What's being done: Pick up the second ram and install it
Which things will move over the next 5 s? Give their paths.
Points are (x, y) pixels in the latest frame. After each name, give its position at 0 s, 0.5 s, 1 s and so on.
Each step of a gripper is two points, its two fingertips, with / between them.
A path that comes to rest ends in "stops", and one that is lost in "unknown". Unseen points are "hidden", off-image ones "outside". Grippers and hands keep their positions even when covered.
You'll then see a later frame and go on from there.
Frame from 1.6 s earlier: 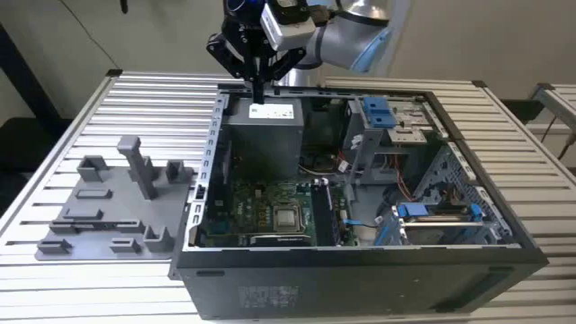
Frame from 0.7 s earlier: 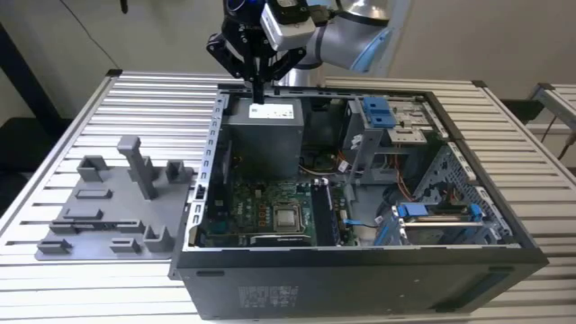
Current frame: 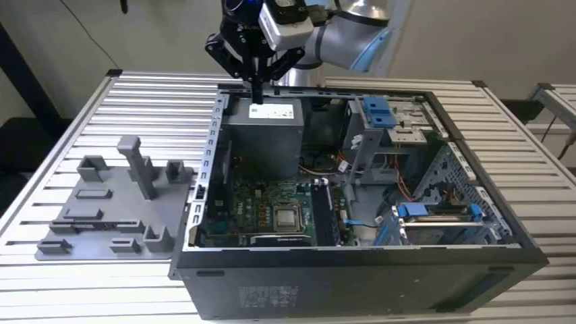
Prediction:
gripper: (258, 100)/(258, 100) (254, 100)/(253, 100) (246, 100)/(246, 100) (236, 100)/(236, 100) (228, 100)/(227, 100) (219, 100)/(218, 100) (213, 100)/(212, 100) (207, 100)/(206, 100) (201, 100)/(201, 100) (198, 101)/(198, 101) (194, 101)/(194, 101)

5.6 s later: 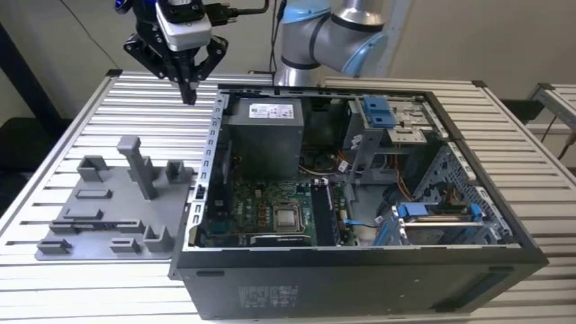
gripper: (191, 101)/(191, 101) (189, 101)/(188, 101) (186, 102)/(186, 102) (184, 102)/(184, 102) (183, 102)/(182, 102) (181, 102)/(180, 102) (179, 103)/(179, 103) (177, 103)/(177, 103) (175, 103)/(175, 103) (167, 103)/(166, 103) (153, 103)/(153, 103)

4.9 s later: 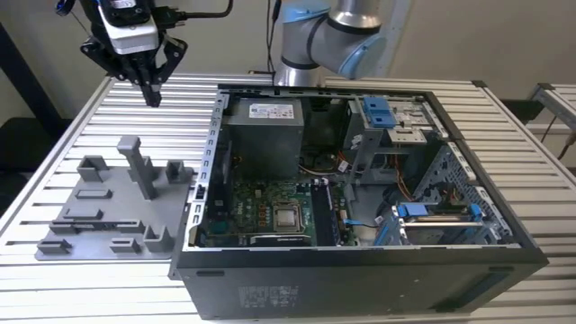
gripper: (156, 103)/(155, 103) (148, 103)/(147, 103) (143, 103)/(142, 103) (138, 103)/(137, 103) (130, 103)/(129, 103) (116, 103)/(116, 103) (101, 104)/(100, 104) (86, 106)/(86, 106) (80, 113)/(80, 112) (74, 121)/(74, 121) (68, 131)/(68, 131)

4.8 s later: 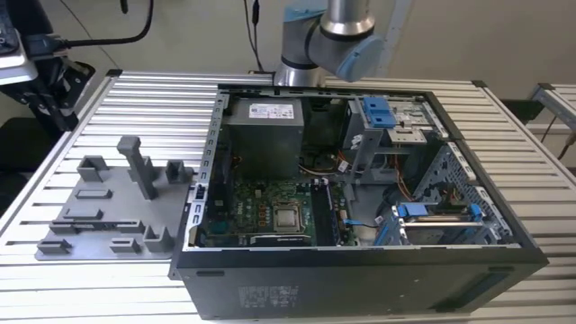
gripper: (71, 127)/(70, 127) (65, 137)/(64, 137) (63, 141)/(62, 141) stops

